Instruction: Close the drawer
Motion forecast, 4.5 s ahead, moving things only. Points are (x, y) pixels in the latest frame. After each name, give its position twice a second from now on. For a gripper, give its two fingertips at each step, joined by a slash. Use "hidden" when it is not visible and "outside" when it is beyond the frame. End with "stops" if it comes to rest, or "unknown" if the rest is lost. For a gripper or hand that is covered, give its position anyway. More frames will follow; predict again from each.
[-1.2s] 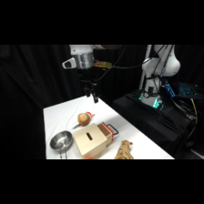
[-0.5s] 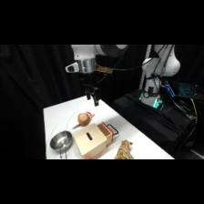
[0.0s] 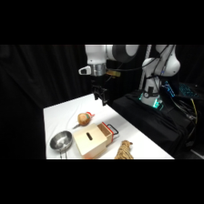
wooden drawer with red front and black handle: (101, 135) (101, 135) (101, 135) (101, 135) (101, 135) (101, 135) (99, 137) (96, 138) (94, 140) (92, 141)
gripper: (96, 99)/(104, 105) (100, 104)/(108, 111) (102, 110)/(109, 117) (104, 116)/(111, 123) (105, 119)/(112, 126) (103, 122)/(110, 129) (101, 123)/(108, 130) (95, 125)/(102, 133) (93, 128)/(100, 136) (94, 121)/(101, 129)

